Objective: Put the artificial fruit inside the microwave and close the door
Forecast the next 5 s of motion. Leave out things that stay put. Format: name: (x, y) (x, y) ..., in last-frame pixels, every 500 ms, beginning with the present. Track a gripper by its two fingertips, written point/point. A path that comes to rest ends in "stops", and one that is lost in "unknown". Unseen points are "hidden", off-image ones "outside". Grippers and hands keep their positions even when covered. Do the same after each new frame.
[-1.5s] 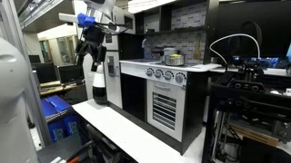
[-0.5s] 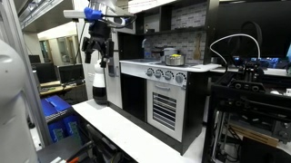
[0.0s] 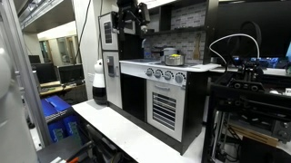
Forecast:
gripper: (143, 38)/(124, 40) (169, 27)/(152, 31) (175, 29)/(160, 32) (176, 29)/(161, 32) (183, 37)/(169, 38) (184, 40)/(172, 39) (182, 44)/(171, 42) (182, 48)/(171, 47) (182, 48)/(172, 46) (183, 48)/(172, 47) (182, 52)/(172, 51)

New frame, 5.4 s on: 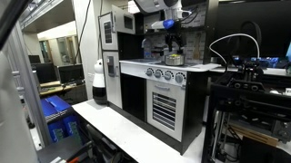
yellow-green artificial apple: (175, 59) (175, 59) (175, 59) (175, 59) (175, 59) (175, 59) (175, 59) (175, 58) (176, 53) (175, 46) (171, 39)
gripper: (181, 54)/(171, 52) (182, 55)/(172, 53) (181, 56)/(171, 54) (180, 57)/(171, 55) (180, 57)/(171, 55) (180, 60)/(171, 58) (180, 62)/(172, 60) (179, 62)/(173, 61) (180, 55)/(173, 54) (179, 47)/(172, 48) (176, 39)/(168, 41)

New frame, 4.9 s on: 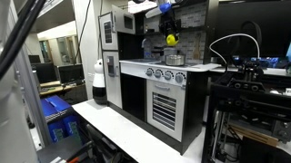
yellow-green artificial apple: (172, 40) (167, 35) (162, 34) (158, 34) (154, 35) (151, 34) (150, 32) (149, 28) (150, 25) stops
gripper: (177, 41)/(169, 42) (171, 35)/(163, 37) (167, 34)/(159, 36) (163, 33)/(154, 35) (158, 35)/(150, 37) (156, 34)/(147, 37) (155, 31)/(146, 35) (153, 27)/(146, 32) (154, 23)/(146, 29) stops

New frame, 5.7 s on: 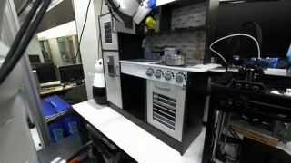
yellow-green artificial apple: (150, 23) (150, 23) (150, 24) (153, 24) (154, 24) (154, 26) stops
gripper: (154, 20)/(148, 27) (154, 21)/(148, 28) (153, 22)/(148, 29) (156, 21)/(151, 28) (157, 22)/(152, 29) (158, 19)/(150, 29) (158, 20)/(150, 30) (156, 21)/(148, 30) (154, 18)/(145, 27) (151, 15)/(141, 24) (150, 11)/(139, 19)

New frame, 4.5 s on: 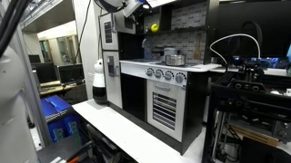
gripper: (151, 16)/(142, 25) (151, 11)/(140, 20) (150, 10)/(137, 17) (144, 10)/(129, 15) (137, 9)/(122, 12) (132, 7)/(116, 7) (132, 7)/(116, 6) (132, 3)/(117, 3) outside (121, 2)/(106, 1) (122, 2)/(108, 3)

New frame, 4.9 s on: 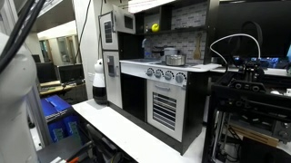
grey toy microwave door: (124, 20) (124, 20) (124, 20) (126, 20) (129, 19) (131, 19) stops
gripper: (121, 2)/(107, 2) (123, 5)/(109, 6) (124, 6)/(111, 8) (127, 8)/(114, 10) (131, 6)/(118, 9) (141, 7)/(128, 11) (150, 10)/(137, 16) (142, 9)/(128, 12) outside/(117, 0) (136, 2)/(122, 4) (136, 8)/(123, 10)

